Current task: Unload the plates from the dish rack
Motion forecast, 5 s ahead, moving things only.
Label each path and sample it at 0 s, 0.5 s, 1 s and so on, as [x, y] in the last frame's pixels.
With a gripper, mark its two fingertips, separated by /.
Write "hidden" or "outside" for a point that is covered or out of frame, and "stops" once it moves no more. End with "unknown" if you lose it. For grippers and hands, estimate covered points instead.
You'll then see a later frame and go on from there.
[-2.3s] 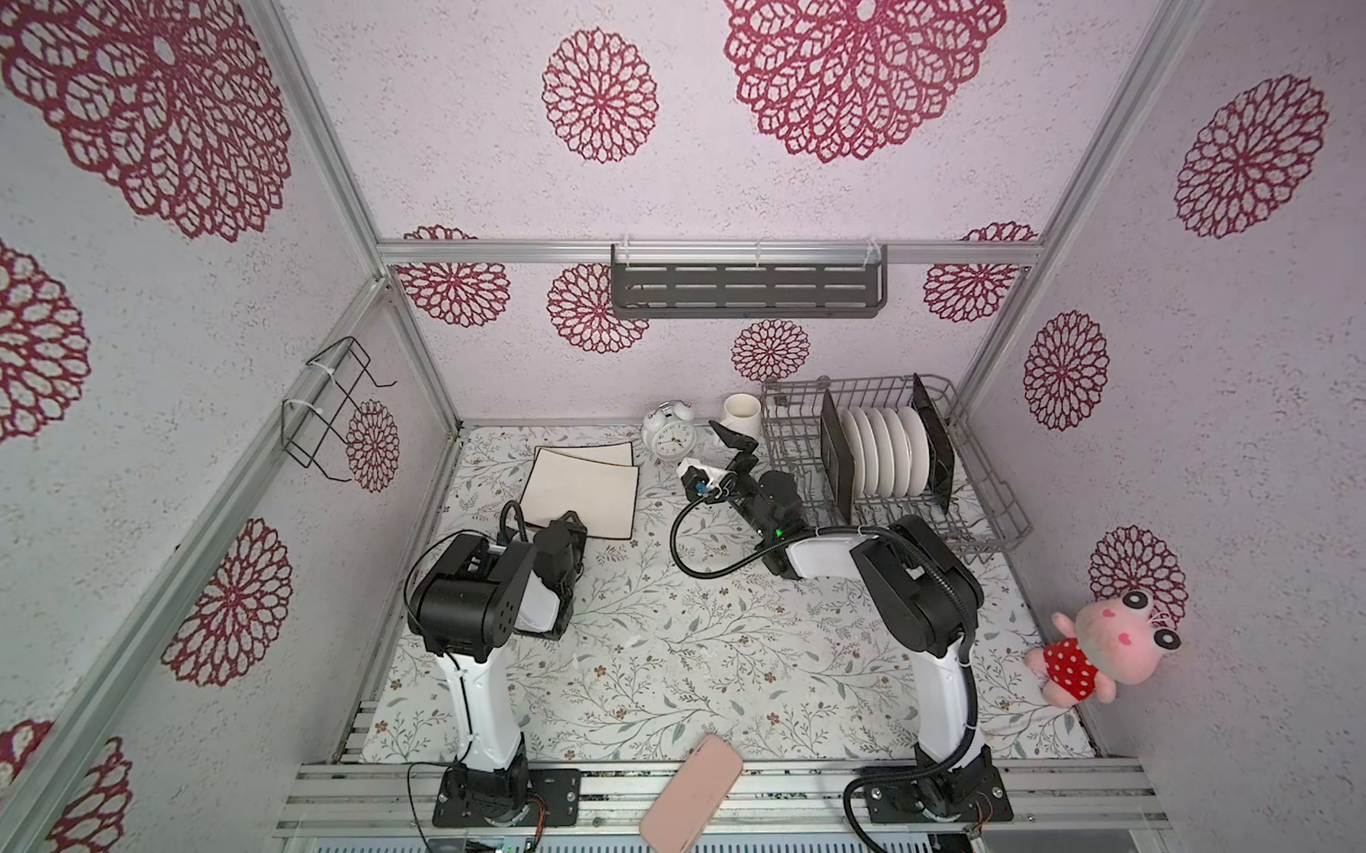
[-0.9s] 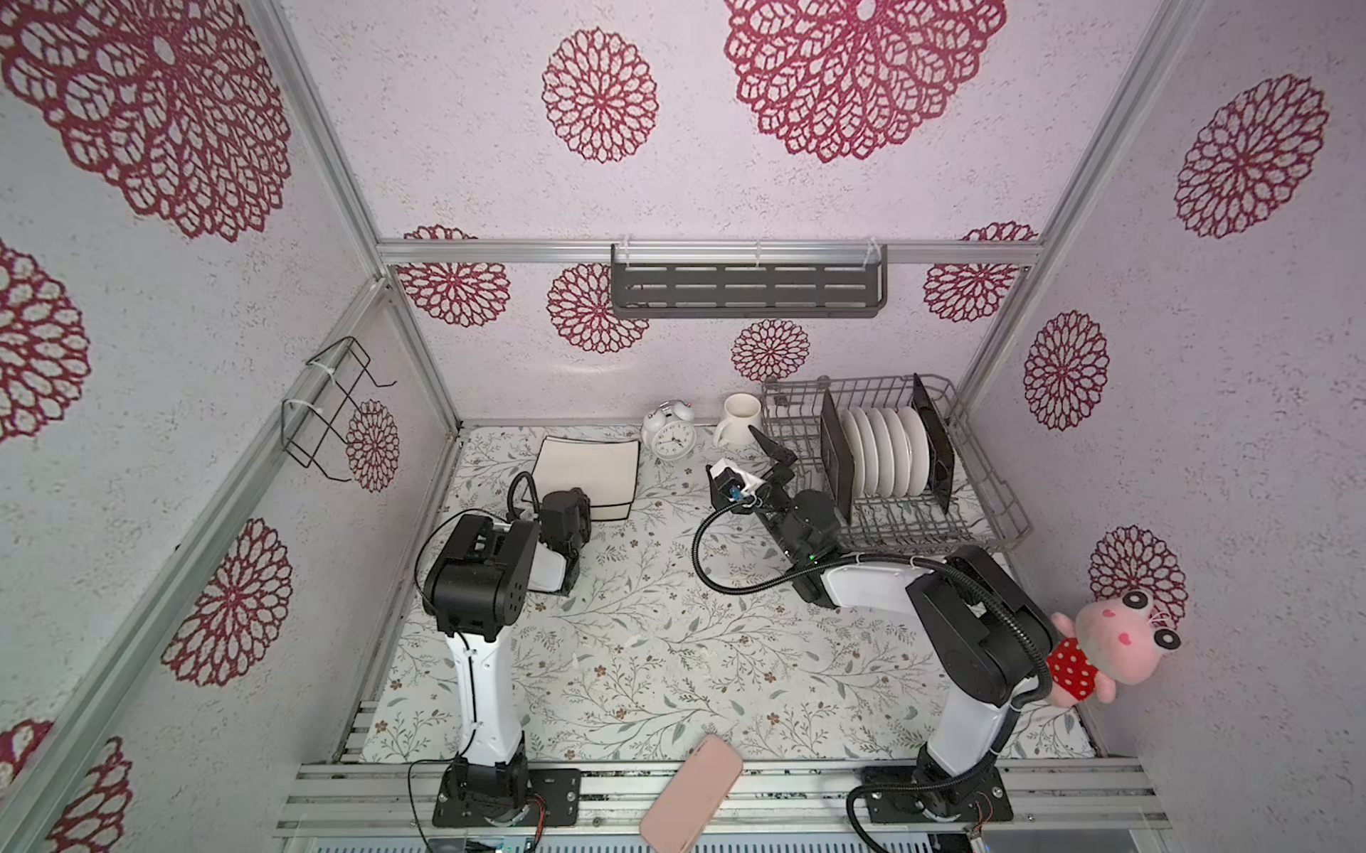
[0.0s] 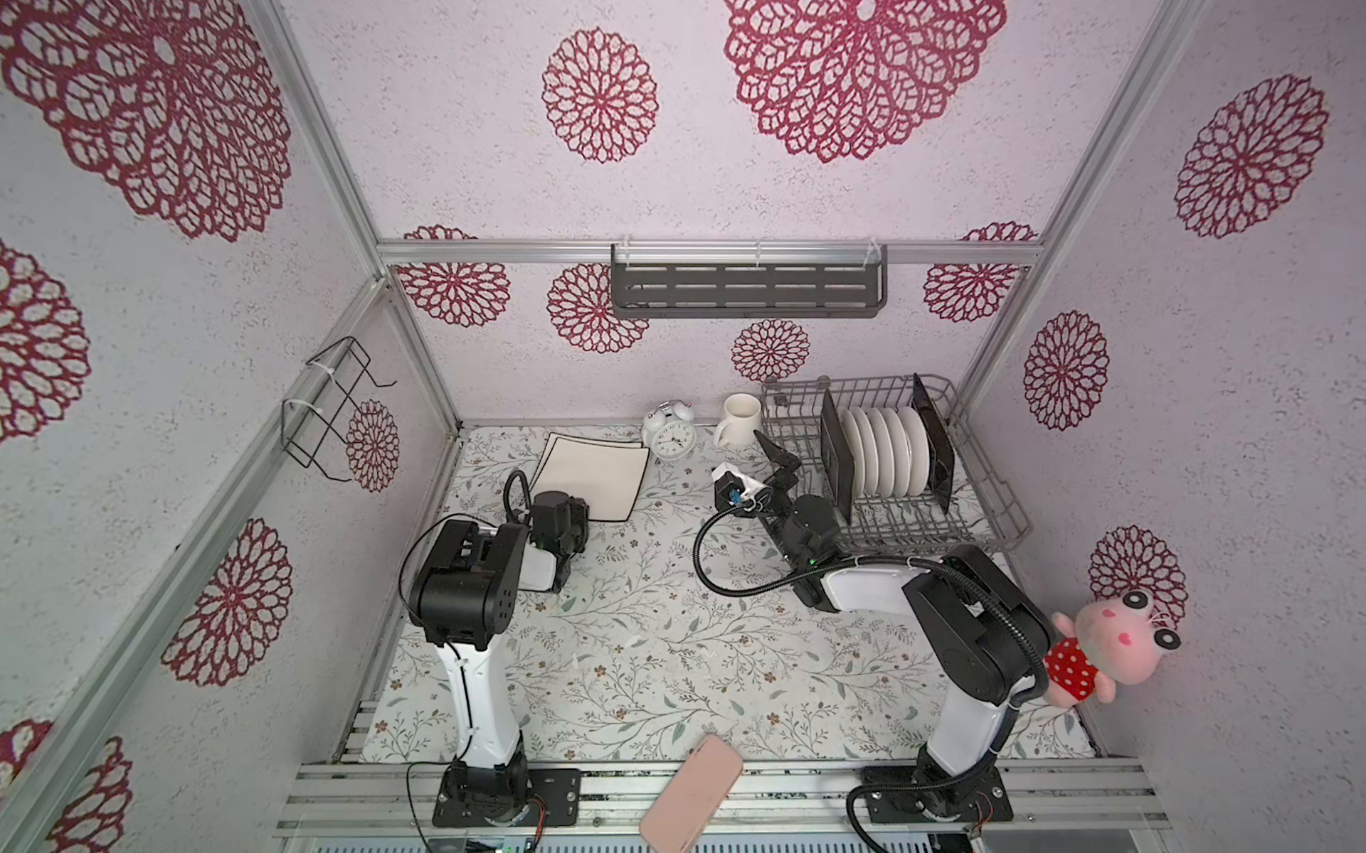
robot's left gripper: [578, 512]/[578, 502] [571, 512]/[569, 484] [573, 516]/[575, 473] [550, 536]/[573, 494] [553, 528]/[574, 497] [574, 535]/[591, 506] [578, 526]/[589, 506] [576, 525]/[587, 504] [566, 518]/[586, 486] [566, 462]/[604, 443] [585, 486]/[625, 483]
robot's right gripper: [717, 469]/[756, 432] [714, 476]/[751, 438] [714, 481]/[749, 443] [713, 473]/[751, 435] [729, 469]/[760, 448] [741, 480]/[772, 461] [749, 485]/[780, 467] [752, 486]/[784, 469] [759, 483]/[792, 466] [765, 479]/[799, 465] [769, 482]/[804, 468]

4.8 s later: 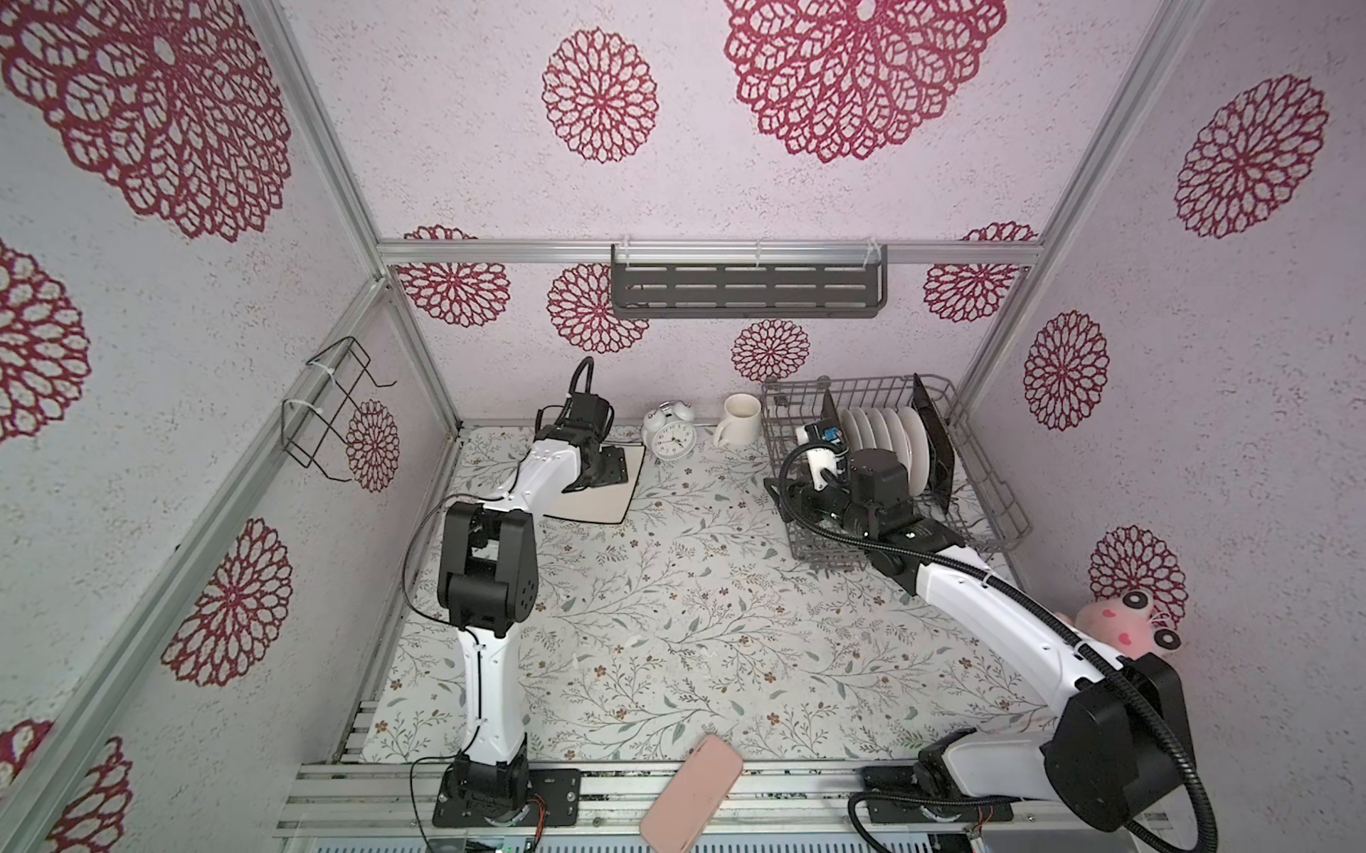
robot's left gripper: [579, 479]/[619, 473] [587, 461]/[629, 463] [603, 460]/[645, 466] [600, 459]/[641, 466] [602, 465]/[643, 473] [595, 466]/[636, 471] [591, 466]/[632, 470] [594, 451]/[637, 454] [541, 376]/[594, 370] [539, 395]/[591, 387] [541, 412]/[593, 403]
robot's right gripper: [766, 482]/[801, 468] [769, 482]/[804, 468] [771, 480]/[807, 467] [773, 479]/[808, 467] [773, 479]/[808, 466] [772, 480]/[807, 467] [771, 483]/[806, 470] [769, 487]/[803, 475] [818, 427]/[855, 427] stops

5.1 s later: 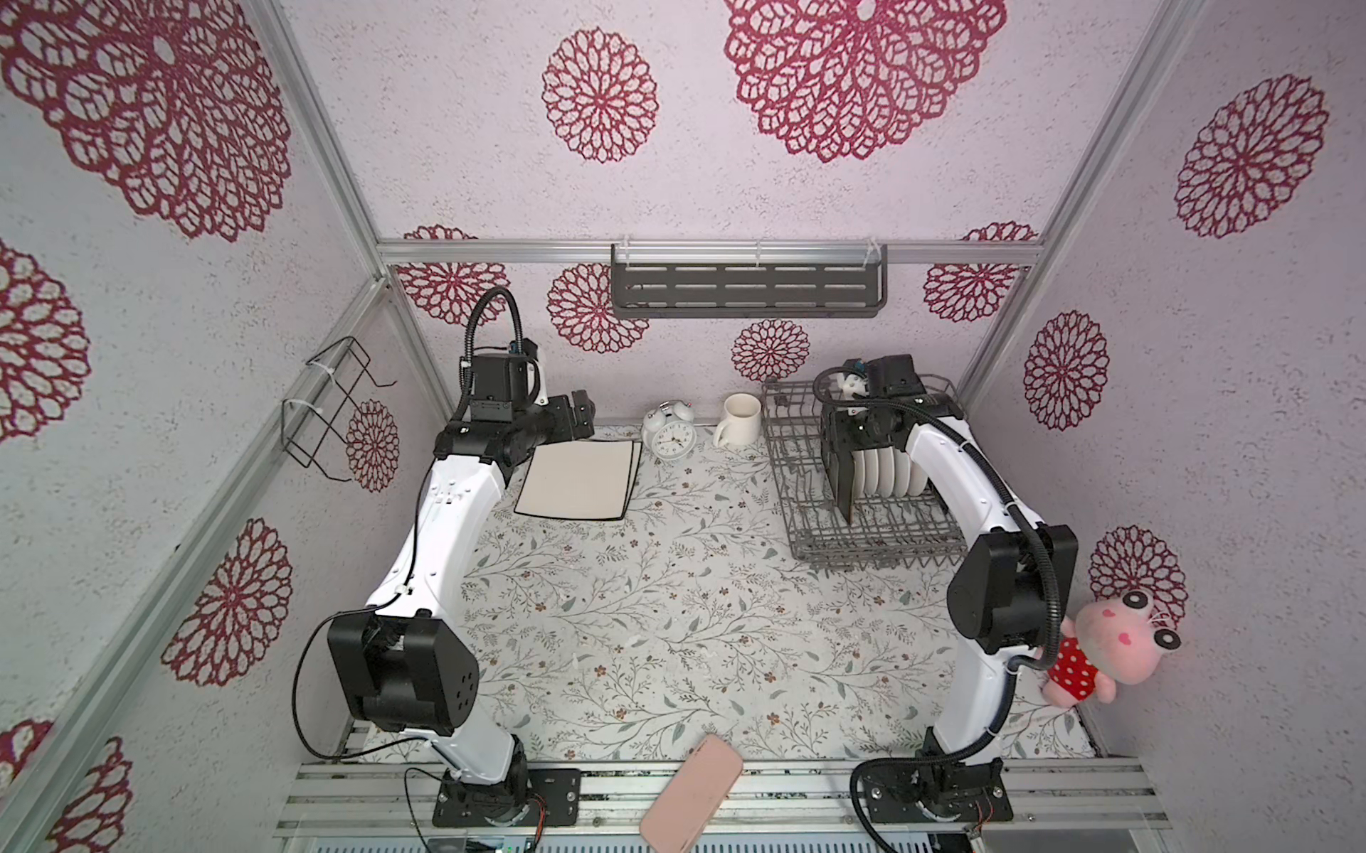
black square plate: [837, 454] [837, 454] [835, 456] [831, 458] [797, 457] [725, 479] [664, 464] [635, 449] [610, 437] [609, 419] [603, 424]
robot's left gripper: [542, 416]/[595, 408] [544, 422]/[599, 416] [543, 429]/[597, 423] [547, 432]/[600, 426] [558, 435]/[608, 426] [564, 448]/[588, 419] [593, 472]/[610, 438] [600, 478]/[619, 447] [587, 482]/[610, 450] [575, 471]/[594, 441] [581, 466]/[589, 452]
robot's right gripper: [822, 436]/[852, 433] [817, 456]/[842, 450] [824, 454]/[833, 452] [825, 461]/[833, 459] [816, 471]/[821, 464] [750, 511]/[750, 503] [688, 499]/[688, 494] [660, 484]/[660, 478] [631, 464]/[631, 459] [625, 463]/[626, 457] [613, 466]/[613, 460]

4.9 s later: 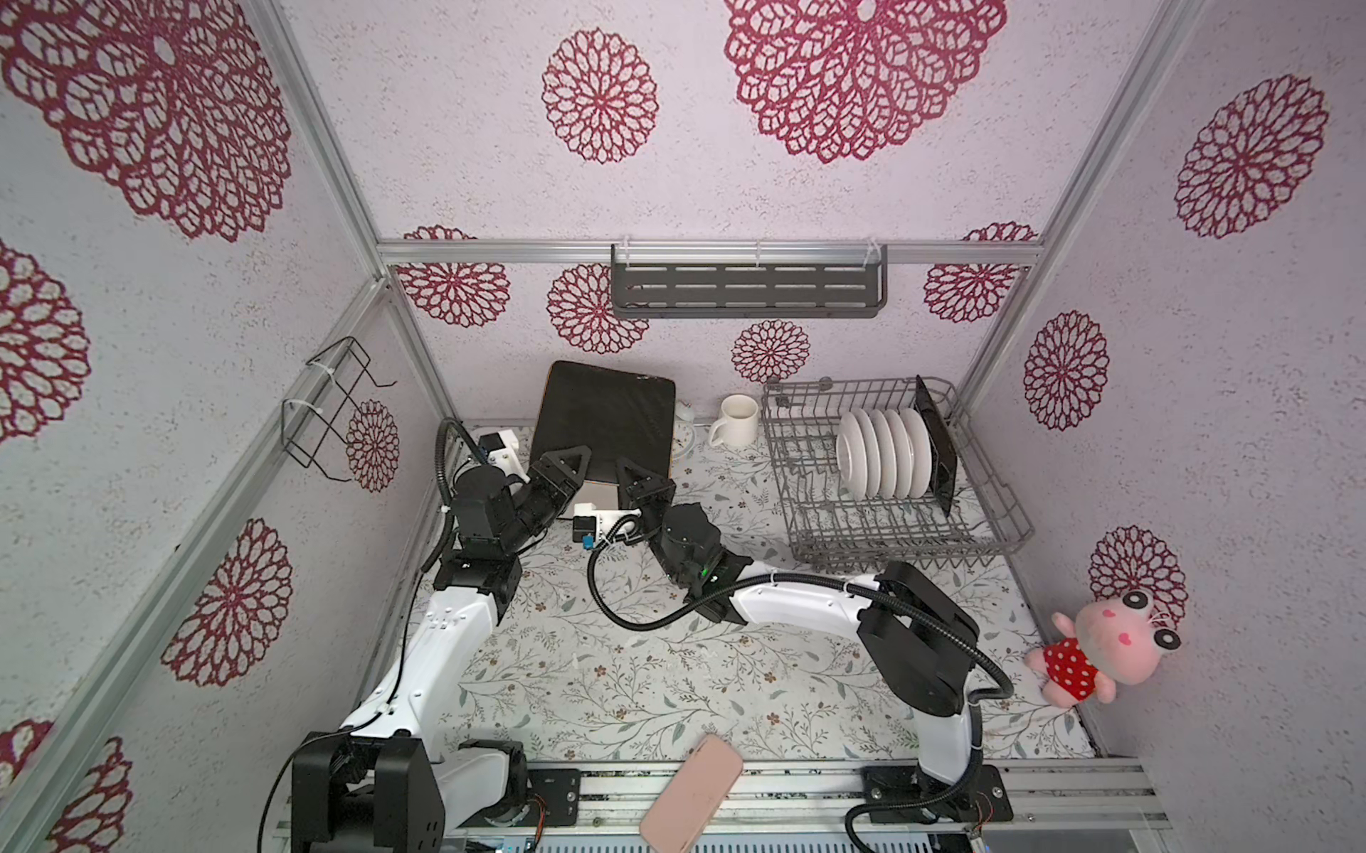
black square plate: [604, 422] [600, 429] [604, 445] [585, 465] [577, 475] [579, 475] [584, 470] [587, 468] [585, 476] stops
robot's left gripper: [579, 467]/[589, 450] [577, 462]/[580, 456] [576, 471]/[579, 465] [572, 484]/[575, 478] [551, 509]/[553, 503] [563, 487]/[565, 481] [569, 485]/[570, 479] [567, 491]/[568, 484] [566, 506]/[568, 496] [563, 505]/[568, 472] [560, 509]/[570, 470]
robot's right gripper: [618, 466]/[619, 460] [611, 471]/[612, 466] [613, 487]/[622, 458] [647, 514]/[671, 472] [721, 492]/[779, 455] [728, 503]/[783, 466] [731, 505]/[786, 469] [732, 509]/[784, 472] [741, 509]/[792, 473] stops

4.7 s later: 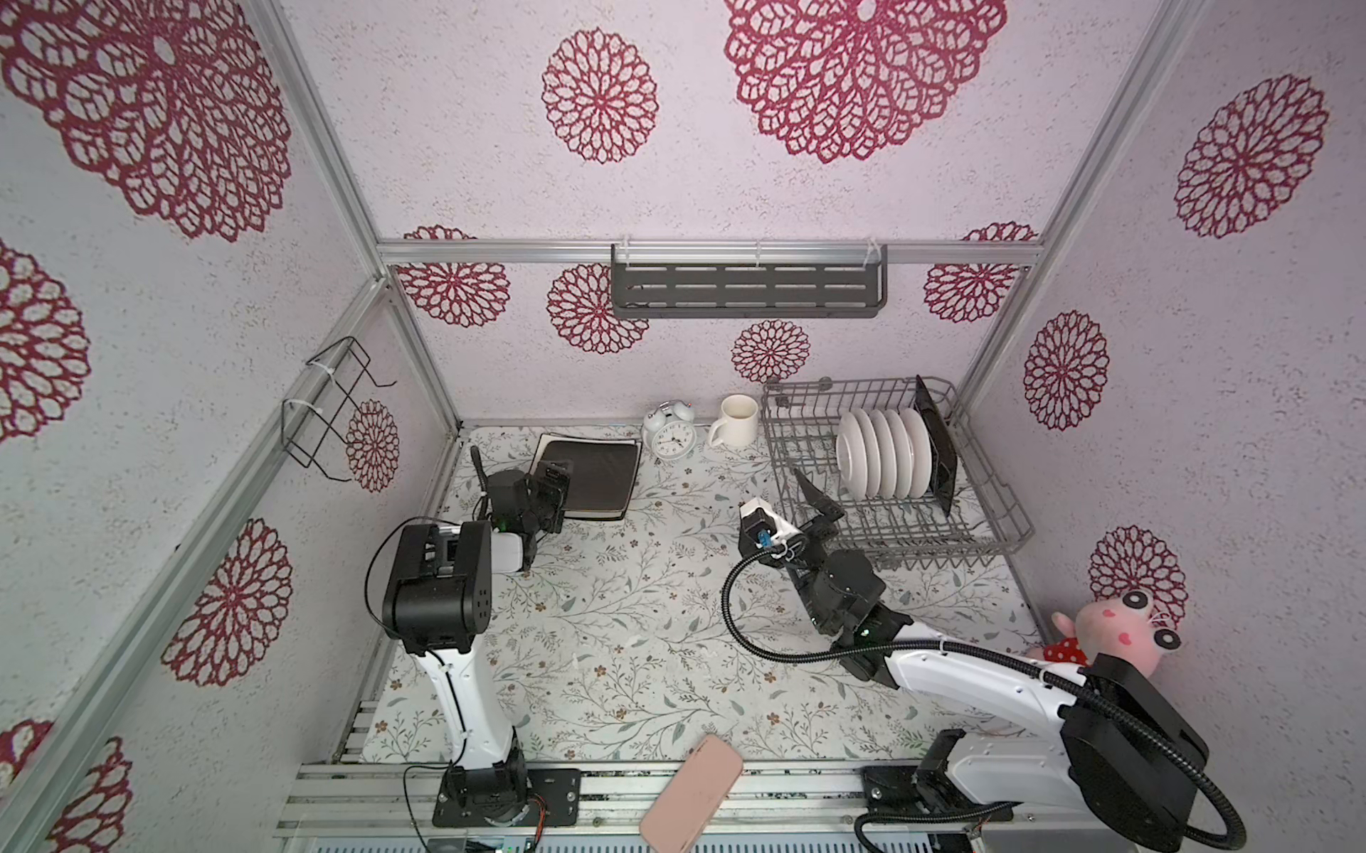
robot's left gripper: [561, 504]/[569, 465] [559, 512]/[572, 472] [563, 508]/[579, 468] [563, 514]/[581, 473] [557, 545]/[578, 502] [456, 417]/[506, 382] [502, 404]/[552, 393] [525, 422]/[578, 417] [534, 415]/[589, 411] [551, 429]/[603, 431] [570, 459]/[620, 471]
robot's right gripper: [744, 508]/[795, 472] [755, 498]/[807, 464] [763, 503]/[815, 469] [761, 506]/[813, 470] [763, 508]/[814, 473] [820, 417]/[884, 401] [838, 440]/[884, 442] [841, 449]/[879, 451] [841, 459]/[874, 457] [841, 463]/[862, 461] [839, 462]/[844, 461]

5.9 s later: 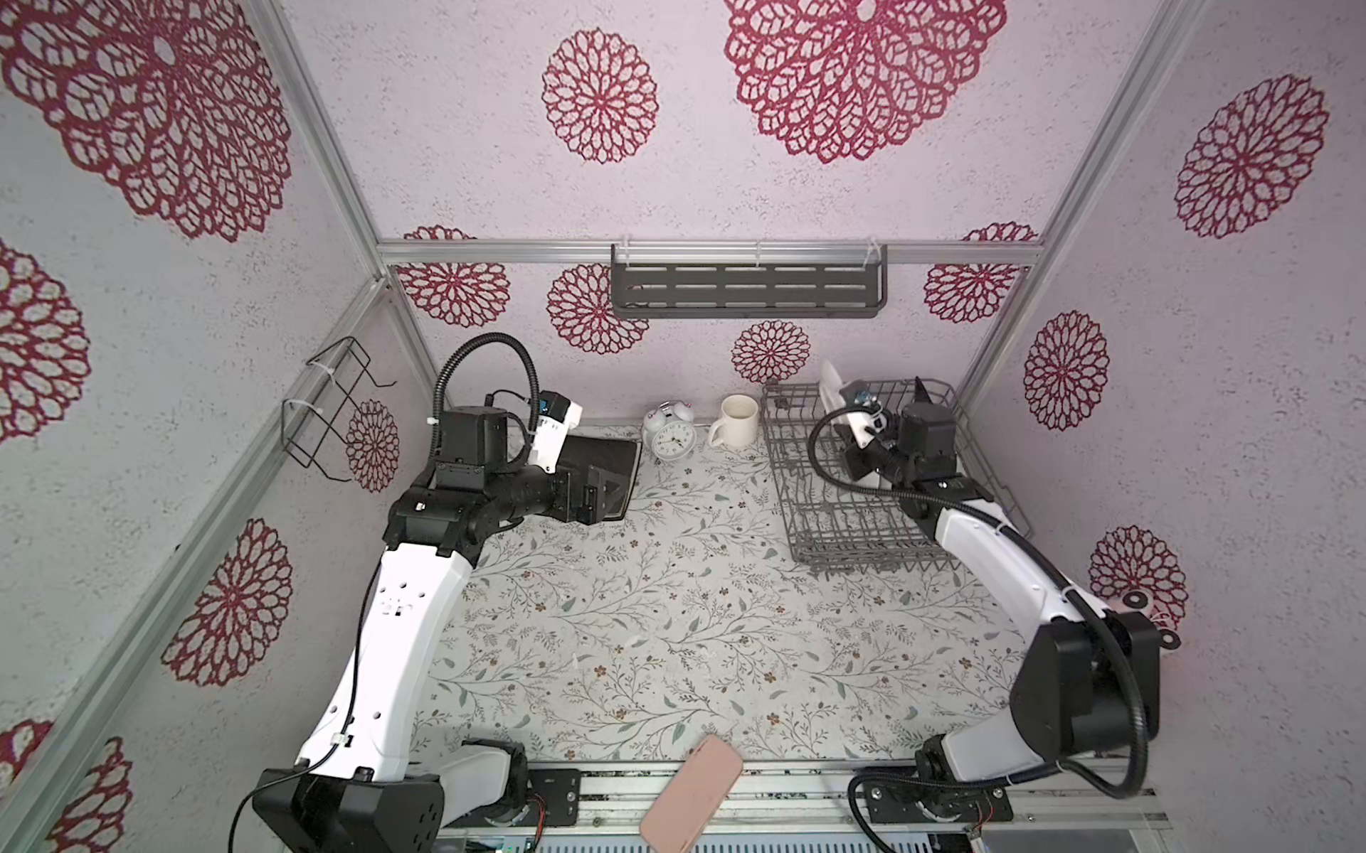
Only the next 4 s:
round white plate with green rim: [841, 414] [782, 447] [723, 479] [686, 498] [681, 497] [677, 496] [675, 495] [687, 501] [689, 501]
robot's left gripper: [583, 470]/[629, 484] [591, 500]/[634, 504] [618, 500]/[647, 491] [632, 500]/[658, 489] [626, 496]/[657, 485] [629, 498]/[659, 484] [648, 498]/[658, 492] [664, 497]/[666, 494] [667, 500]/[670, 497]
robot's right gripper: [835, 427]/[840, 423] [746, 493]/[747, 487] [716, 512]/[715, 507] [702, 516]/[701, 512] [705, 508]/[704, 504] [694, 509]/[693, 505] [692, 513]/[691, 509] [712, 517]/[711, 494] [746, 532]/[760, 485]

